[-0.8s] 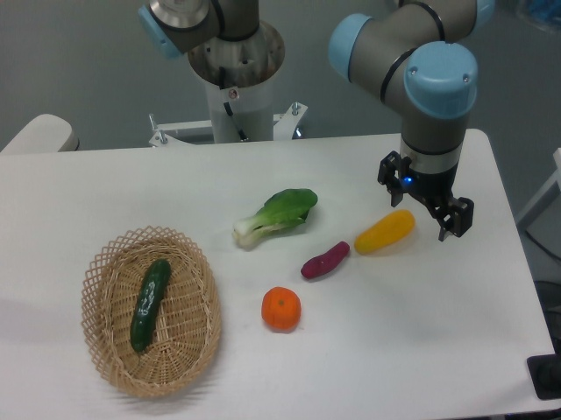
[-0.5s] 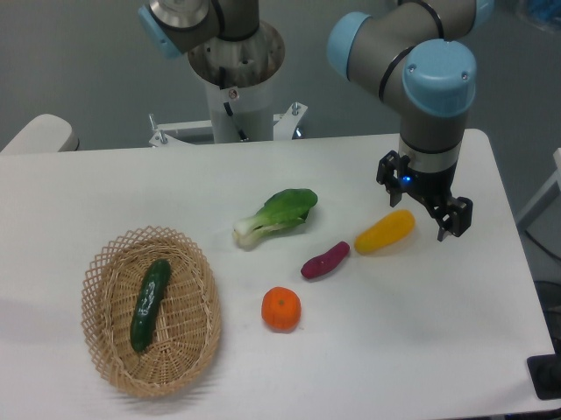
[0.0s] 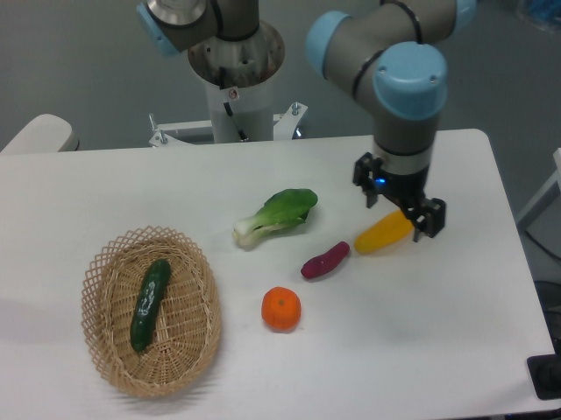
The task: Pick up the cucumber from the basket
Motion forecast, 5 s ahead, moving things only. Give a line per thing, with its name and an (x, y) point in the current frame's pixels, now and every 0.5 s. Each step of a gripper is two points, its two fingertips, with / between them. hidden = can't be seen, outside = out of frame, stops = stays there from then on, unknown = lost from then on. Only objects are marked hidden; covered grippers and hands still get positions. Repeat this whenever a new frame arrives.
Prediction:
dark green cucumber: (149, 304) (149, 304) (149, 304) (149, 304) (149, 304) (149, 304) (144, 308) (157, 315) (220, 316) (307, 293) (395, 270)
gripper: (419, 238)/(375, 207) (356, 236)/(305, 216) (274, 245)/(221, 237) (207, 279)/(157, 275) (171, 295)/(124, 286) (169, 302)/(125, 290) (153, 301)/(143, 299) (148, 312)/(138, 309) (238, 311)/(228, 308) (375, 275)/(364, 270) (415, 264)/(405, 259)

